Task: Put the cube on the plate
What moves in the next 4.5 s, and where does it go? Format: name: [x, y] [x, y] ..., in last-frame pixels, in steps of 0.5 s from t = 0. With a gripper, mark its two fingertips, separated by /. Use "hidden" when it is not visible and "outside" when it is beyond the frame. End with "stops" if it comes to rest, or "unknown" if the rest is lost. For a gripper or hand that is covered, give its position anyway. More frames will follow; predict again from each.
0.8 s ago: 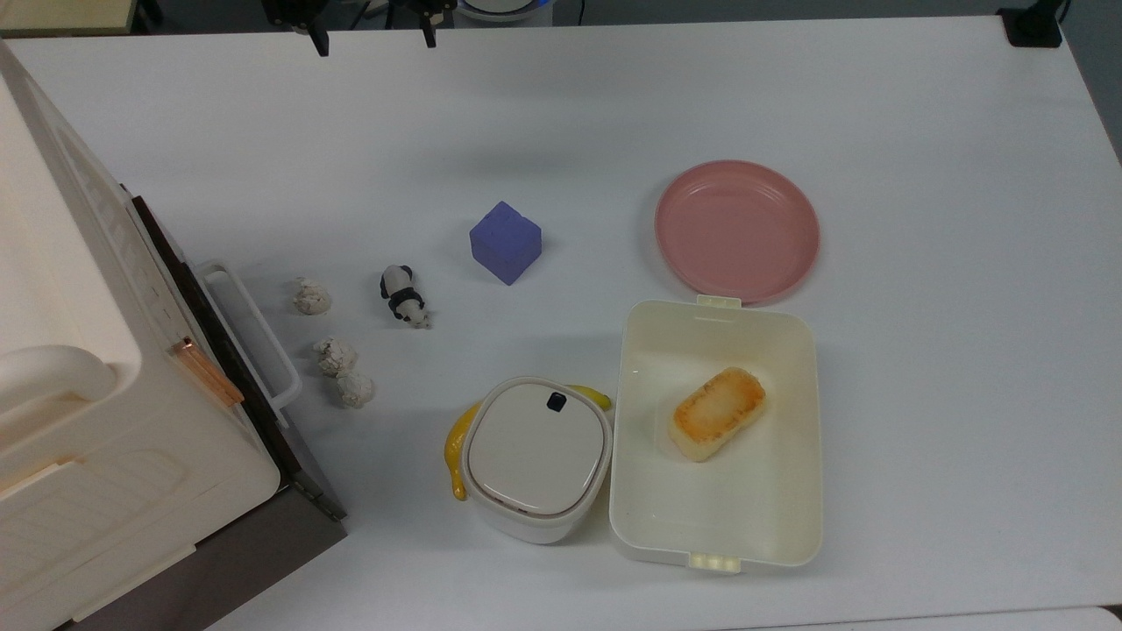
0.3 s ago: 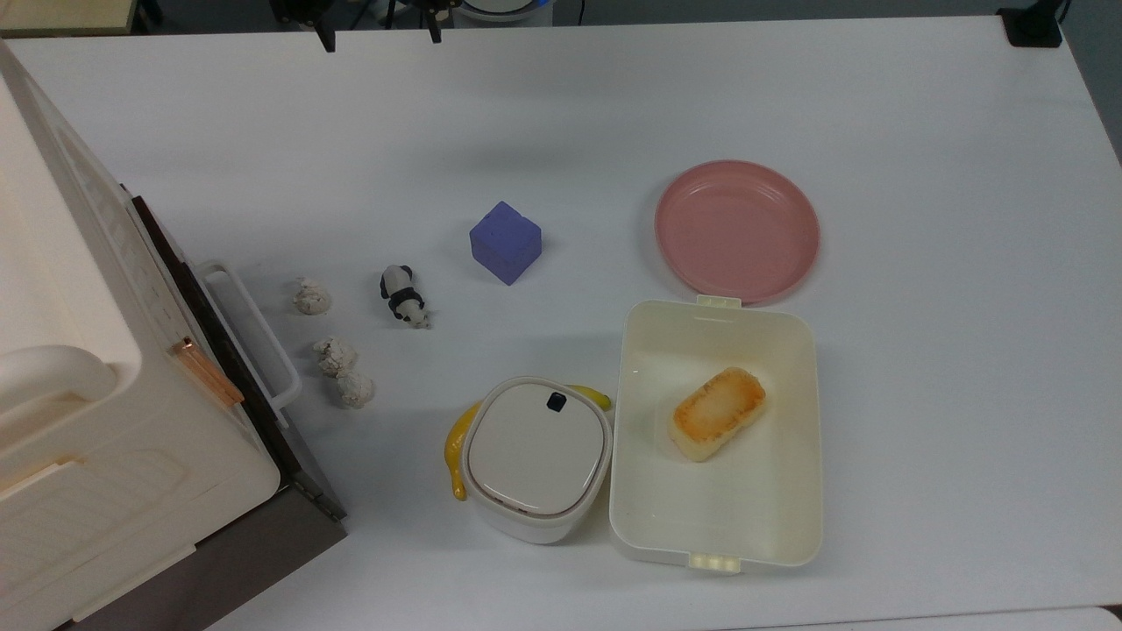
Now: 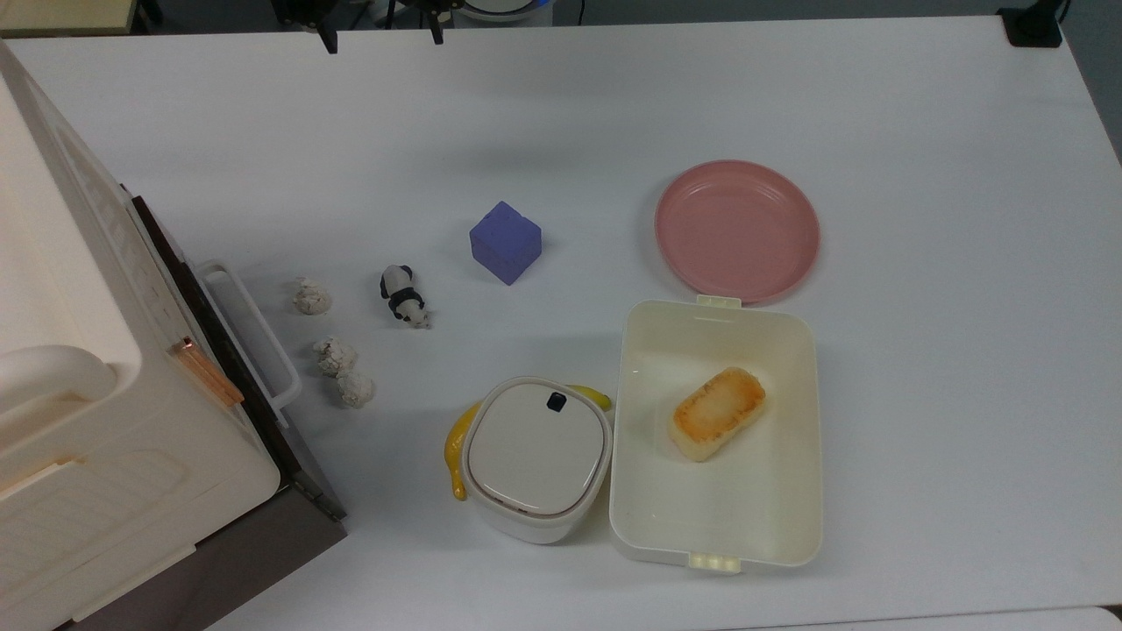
purple cube: [507, 242] [507, 242] [507, 242] [507, 242] [507, 242] [512, 243] [537, 228] [596, 206] [685, 222] [705, 229]
robot gripper: [333, 53]/[438, 44] [345, 69]/[449, 58] [412, 152]/[501, 122] [445, 215]/[522, 179] [464, 246]/[536, 208] [480, 244]/[538, 213] [508, 224]/[561, 198] [566, 199]/[618, 176] [655, 210]/[715, 196] [668, 135]/[750, 138]

